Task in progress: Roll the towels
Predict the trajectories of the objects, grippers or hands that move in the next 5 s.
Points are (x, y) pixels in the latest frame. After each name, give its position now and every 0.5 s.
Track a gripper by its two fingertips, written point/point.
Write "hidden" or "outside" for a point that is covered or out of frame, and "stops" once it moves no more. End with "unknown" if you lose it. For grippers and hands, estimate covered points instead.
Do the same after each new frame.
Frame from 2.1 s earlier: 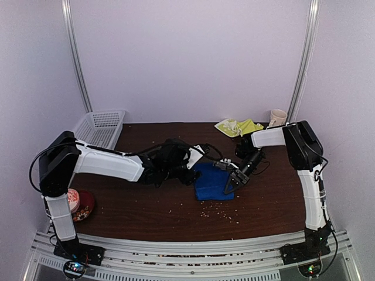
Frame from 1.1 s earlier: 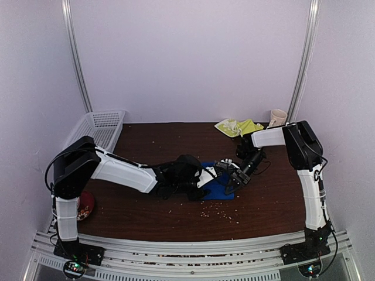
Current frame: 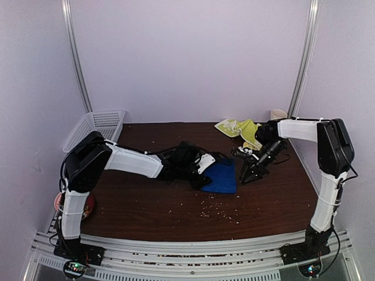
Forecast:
blue towel: (219, 175) (220, 174) (220, 173) (220, 173) (220, 171) (221, 172) (222, 173) (223, 175) (225, 177) (227, 182) (229, 185)
robot's left gripper: (204, 170)/(211, 182) (207, 169)/(214, 180) (207, 170)/(214, 181) (207, 170)/(214, 180) (198, 166)/(207, 181) (196, 169)/(202, 190) (206, 171)/(207, 194) (211, 172)/(211, 191) (214, 177)/(214, 184) (215, 183)/(215, 189) (215, 182)/(216, 189)
robot's right gripper: (243, 184)/(240, 180) (248, 196)/(245, 175) (231, 195)/(229, 177) (231, 186)/(230, 182) (230, 184)/(230, 181) (232, 185)/(231, 182) (233, 184)/(232, 182) (233, 185)/(232, 183) (234, 187)/(234, 185) (237, 195)/(236, 193) (241, 195)/(240, 194)

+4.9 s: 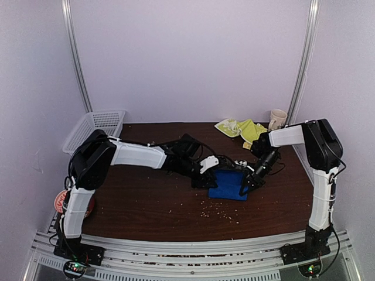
blue towel: (229, 185) (228, 185) (227, 183) (226, 182) (226, 181) (225, 180) (222, 180) (220, 181) (218, 180) (217, 183) (219, 186)
robot's left gripper: (216, 180)/(217, 187) (217, 184)/(217, 185) (216, 184)/(216, 184) (214, 183)/(214, 184) (213, 183)/(214, 183) (213, 183)/(213, 183) (210, 182)/(211, 184) (193, 173)/(201, 187) (202, 177)/(204, 195) (210, 177)/(210, 192) (214, 185)/(213, 191)
robot's right gripper: (241, 195)/(240, 194) (241, 194)/(241, 192) (243, 188)/(243, 184) (249, 182)/(248, 172) (246, 196)/(243, 176) (238, 195)/(236, 177) (235, 187)/(234, 184) (230, 189)/(230, 186) (228, 187)/(228, 185) (228, 192)/(227, 191) (232, 193)/(231, 192)

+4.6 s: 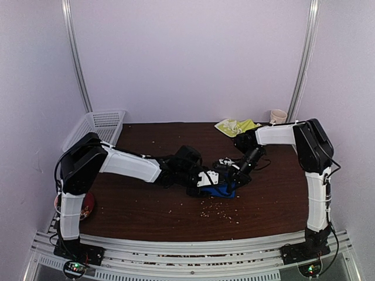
blue towel: (216, 185) (220, 186) (223, 188) (226, 187) (225, 182) (225, 182) (224, 181) (222, 180) (221, 179) (220, 179) (221, 183)
robot's left gripper: (211, 178)/(210, 193) (215, 186)/(214, 189) (216, 190)/(216, 192) (219, 190)/(219, 192) (219, 186)/(220, 188) (219, 185)/(219, 187) (219, 185)/(220, 187) (216, 182)/(219, 186) (192, 165)/(203, 178) (184, 158)/(198, 172) (184, 160)/(200, 170)
robot's right gripper: (228, 193)/(228, 191) (233, 194)/(232, 191) (245, 192)/(243, 173) (248, 175)/(251, 152) (252, 195)/(249, 171) (237, 199)/(234, 179) (229, 196)/(228, 181) (226, 186)/(226, 182) (224, 185)/(224, 182) (223, 185)/(223, 181) (228, 189)/(226, 186)

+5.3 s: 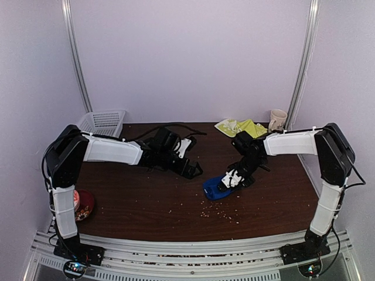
blue towel: (223, 187) (230, 194) (231, 195) (231, 195) (230, 194) (230, 194) (229, 193) (228, 192) (227, 190) (227, 188) (214, 170)
robot's left gripper: (186, 166)/(202, 173) (203, 179)/(216, 184) (219, 186)/(228, 189) (222, 188)/(231, 191) (222, 190)/(231, 192) (221, 189)/(230, 191) (221, 189)/(229, 191) (222, 189)/(230, 191) (224, 193)/(230, 193) (226, 193)/(227, 193) (212, 175)/(214, 176)
robot's right gripper: (232, 191)/(229, 188) (240, 196)/(237, 194) (240, 196)/(237, 194) (239, 194)/(236, 193) (238, 193)/(235, 191) (237, 193)/(233, 190) (237, 193)/(230, 187) (235, 190)/(229, 183) (233, 186)/(228, 179) (236, 184)/(230, 174) (246, 171)/(242, 148)

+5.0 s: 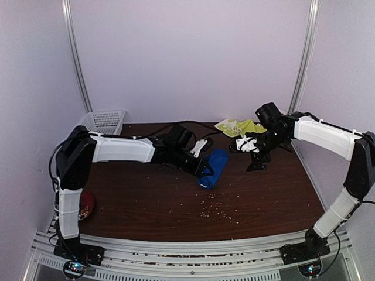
blue towel: (213, 169) (144, 121) (111, 124) (105, 139) (105, 146) (107, 148) stops
robot's left gripper: (210, 173)/(212, 173) (142, 126)/(145, 126) (105, 123)/(107, 123) (104, 144)/(107, 144) (105, 151)/(107, 151) (109, 158)/(111, 157) (107, 160)/(113, 158) (102, 159)/(112, 156) (97, 145)/(110, 142) (107, 139)/(112, 137) (114, 140)/(116, 140)
robot's right gripper: (247, 170)/(243, 148) (246, 173)/(246, 151) (240, 179)/(241, 158) (238, 186)/(238, 165) (235, 192)/(232, 171) stops

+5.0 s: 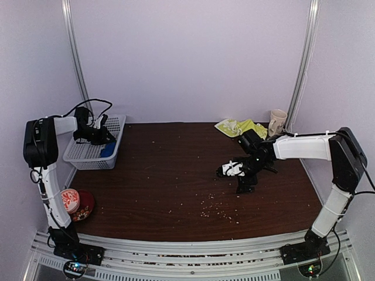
robot's left gripper: (114, 140)/(116, 140) (112, 144)/(113, 144) (111, 145)/(113, 145) (104, 131)/(115, 128) (103, 114)/(121, 114) (123, 130)/(143, 138) (136, 138)/(155, 145) (123, 145)/(142, 150) (119, 147)/(137, 151) (123, 141)/(142, 145) (129, 138)/(148, 142)
robot's right gripper: (237, 193)/(234, 171) (237, 193)/(234, 171) (237, 193)/(234, 172) (237, 192)/(234, 171) (240, 166)/(247, 145) (253, 140)/(267, 126) (250, 142)/(264, 130) (251, 148)/(265, 136) (250, 146)/(264, 136) (256, 144)/(258, 143) (244, 115)/(244, 115)

